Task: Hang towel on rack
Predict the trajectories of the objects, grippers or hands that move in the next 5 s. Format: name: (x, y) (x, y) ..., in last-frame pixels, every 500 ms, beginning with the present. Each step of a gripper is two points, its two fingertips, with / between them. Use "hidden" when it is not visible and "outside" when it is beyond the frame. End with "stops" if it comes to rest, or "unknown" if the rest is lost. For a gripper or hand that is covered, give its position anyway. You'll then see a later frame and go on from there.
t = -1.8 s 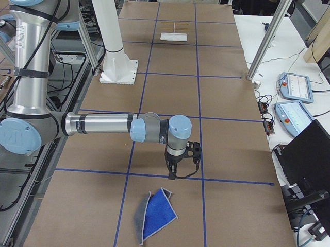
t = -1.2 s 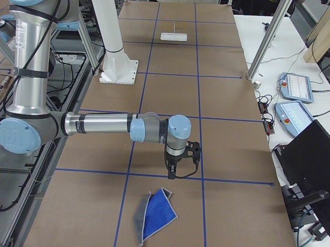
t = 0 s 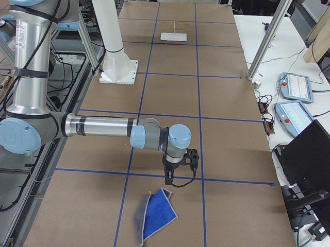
blue and grey towel: (154, 214) (154, 214) (154, 214) (158, 210) (162, 205) (166, 197) (179, 150) (192, 104) (197, 75) (197, 59) (197, 48)
robot's left gripper: outside outside outside outside outside outside outside (193, 0)/outside (195, 1)/outside (195, 7)/(202, 4) (191, 23)/(198, 21)
robot's right gripper: (168, 163)/(168, 181) (164, 179)/(163, 197) (164, 184)/(166, 201) (159, 186)/(161, 198) (160, 192)/(160, 193) (172, 177)/(172, 178) (195, 132)/(195, 133) (202, 86)/(202, 87) (198, 58)/(198, 58) (199, 43)/(199, 43) (201, 34)/(201, 35)

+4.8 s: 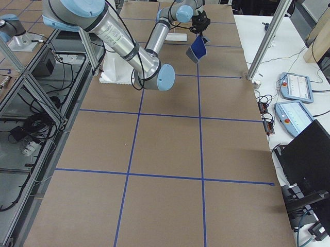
blue and grey towel: (197, 49) (196, 47) (195, 44) (194, 43) (193, 42) (192, 42) (191, 42) (186, 41) (180, 41) (179, 30) (178, 20)
robot's left gripper: (193, 15)/(201, 13) (188, 30)/(195, 28) (187, 32)/(194, 31) (187, 34)/(194, 32) (187, 34)/(193, 32) (190, 34)/(191, 34) (190, 34)/(190, 34) (189, 32)/(189, 32) (188, 27)/(188, 27) (189, 16)/(190, 16) (182, 8)/(182, 8)
robot's right gripper: (201, 37)/(201, 37) (200, 33)/(200, 33) (199, 32)/(199, 32) (198, 30)/(197, 30) (196, 29)/(196, 29) (196, 29)/(196, 30) (195, 30)/(195, 30) (197, 34)/(195, 35) (204, 33)/(194, 39) (207, 39)/(195, 46) (207, 54)/(196, 62)

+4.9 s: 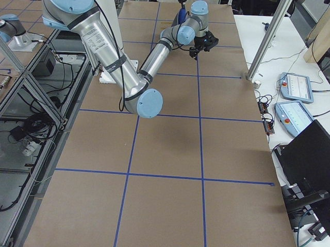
blue and grey towel: (178, 20) (178, 21) (178, 21) (177, 23) (178, 27) (178, 29) stops
robot's left gripper: (183, 9)/(183, 9) (180, 7)/(180, 7) (176, 10)/(176, 10) (176, 10)/(176, 10) (177, 9)/(180, 8) (184, 4)/(185, 5) (185, 1)/(184, 5) outside outside outside outside
robot's right gripper: (207, 52)/(196, 60) (207, 59)/(196, 68) (208, 60)/(198, 69) (209, 61)/(199, 70) (209, 66)/(199, 75) (208, 82)/(203, 93) (202, 107)/(201, 122) (185, 133)/(188, 149) (177, 146)/(180, 163) stops

